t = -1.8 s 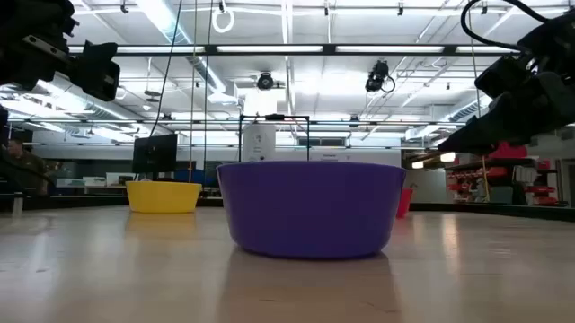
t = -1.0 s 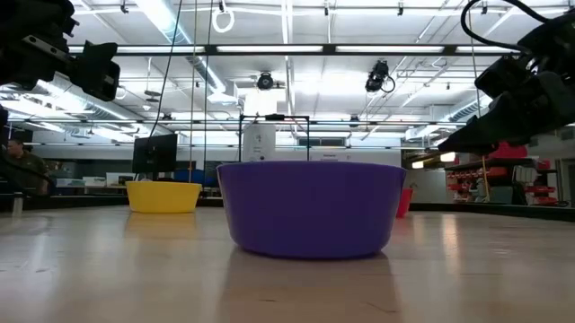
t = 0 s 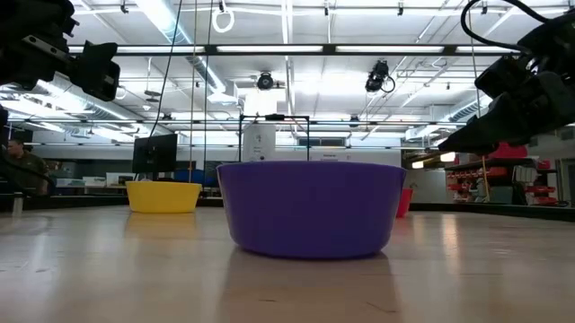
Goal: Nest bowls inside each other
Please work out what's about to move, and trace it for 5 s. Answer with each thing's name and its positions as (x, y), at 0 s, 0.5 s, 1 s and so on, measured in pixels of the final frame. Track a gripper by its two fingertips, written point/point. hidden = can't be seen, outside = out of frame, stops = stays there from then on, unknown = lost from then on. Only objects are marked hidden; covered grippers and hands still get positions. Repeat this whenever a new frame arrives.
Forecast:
robot's left gripper: (116, 51)/(61, 15) (116, 50)/(60, 16) (117, 39)/(61, 14) (151, 76)/(130, 58) (162, 101)/(151, 91) (164, 108)/(155, 100) stops
robot's right gripper: (449, 141)/(439, 148) (448, 136)/(437, 145) (429, 108)/(428, 124) (436, 66)/(428, 89) (408, 123)/(411, 131) (355, 155)/(361, 158) (370, 174)/(375, 172) (374, 182)/(378, 182) (380, 189)/(384, 189) (381, 202)/(385, 200) (376, 199)/(376, 199)

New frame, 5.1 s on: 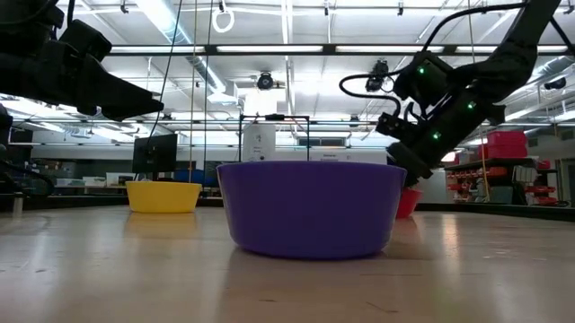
red bowl: (387, 203) (363, 174) (340, 145) (316, 137) (300, 157) (306, 161) hidden hidden hidden hidden hidden
robot's right gripper: (373, 196)/(373, 196) (338, 157)/(338, 157) (315, 119)/(315, 119) (299, 132)/(299, 132) (285, 147)/(285, 147) (293, 155)/(293, 155) (291, 152)/(292, 156) (286, 146)/(290, 154) (298, 120)/(300, 139) (328, 143)/(330, 159) (336, 178)/(339, 187)

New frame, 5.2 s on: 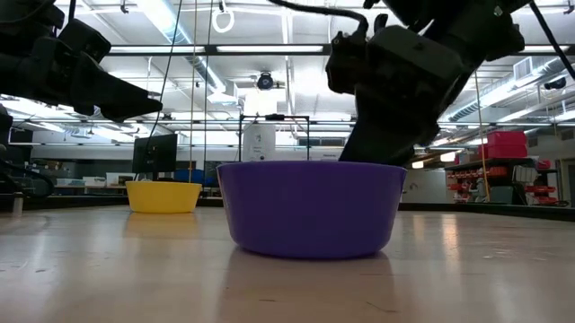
purple bowl: (312, 209) (314, 195) (273, 163) (265, 123) (290, 135) (305, 157) (310, 164) hidden hidden hidden hidden
robot's left gripper: (161, 111)/(147, 101) (161, 111)/(147, 101) (161, 111)/(147, 101) (160, 111)/(144, 100) (160, 111)/(144, 100) (160, 111)/(144, 100) (160, 111)/(144, 100) (160, 111)/(144, 100) (160, 111)/(144, 100) (159, 110)/(142, 101) (160, 84)/(138, 69)
robot's right gripper: (333, 191)/(336, 198) (326, 192)/(326, 193) (285, 147)/(285, 147) (275, 116)/(275, 116) (304, 127)/(304, 127) (315, 146)/(315, 146) (317, 154)/(317, 154) (316, 162)/(317, 162) (309, 162)/(316, 162) (274, 119)/(284, 126) (269, 109)/(276, 118)

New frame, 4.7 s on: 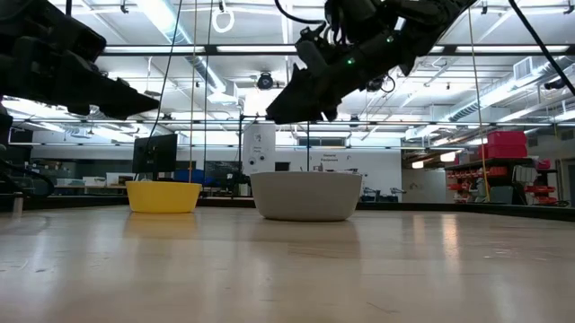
yellow bowl: (164, 196) (164, 196) (164, 196) (164, 196) (164, 196) (164, 196) (164, 196) (163, 196) (177, 188) (192, 175) (195, 172)
robot's left gripper: (158, 107)/(136, 98) (157, 77)/(129, 57) (157, 76)/(131, 53) (163, 128)/(157, 121) (162, 161)/(158, 155) (171, 184)/(169, 183) (174, 193)/(175, 194) (174, 191)/(176, 192) (183, 184)/(183, 184) (203, 163)/(203, 163) (204, 162)/(204, 162)
robot's right gripper: (270, 111)/(277, 119) (277, 121)/(284, 128) (285, 135)/(292, 140) (300, 90)/(307, 94) (375, 25)/(378, 35) (399, 45)/(401, 50) (406, 51)/(408, 56) (408, 55)/(411, 60) (408, 55)/(411, 60) (436, 16)/(437, 21) (480, 6)/(460, 23)

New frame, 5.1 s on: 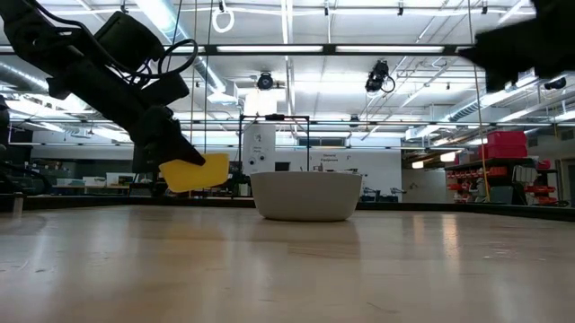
yellow bowl: (195, 172) (197, 170) (197, 170) (197, 171) (199, 169) (213, 154) (239, 137) (283, 120) (297, 126) (300, 127) (300, 139)
robot's left gripper: (204, 162)/(204, 162) (205, 160)/(205, 160) (205, 161)/(205, 161) (205, 161)/(205, 161) (206, 161)/(206, 161) (220, 138)/(220, 138) (238, 117)/(238, 117) (288, 98)/(288, 98) (301, 108)/(301, 107) (302, 100)/(302, 99) (302, 105)/(302, 105)
robot's right gripper: (475, 38)/(459, 51) (435, 93)/(430, 97) (427, 59)/(422, 65) (429, 103)/(427, 107) (435, 94)/(431, 99) (430, 99)/(429, 103) stops

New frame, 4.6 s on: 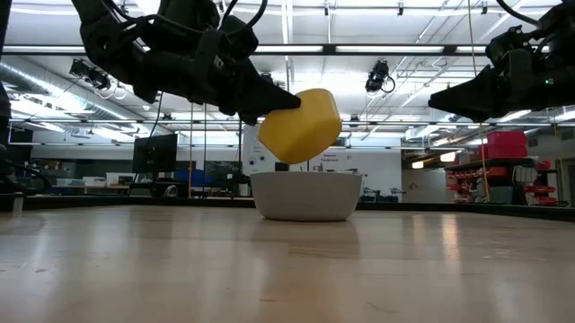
yellow bowl: (300, 127) (300, 143) (299, 159) (298, 170) (297, 170) (297, 170) (303, 180) (308, 187) stops
robot's left gripper: (301, 103)/(301, 103) (303, 103)/(303, 103) (308, 145)/(308, 145) (301, 160)/(301, 159) (314, 138)/(312, 129) (314, 138)/(317, 128) (320, 173)/(325, 167) (304, 102)/(305, 97) (173, 105)/(158, 96) (34, 98)/outside outside

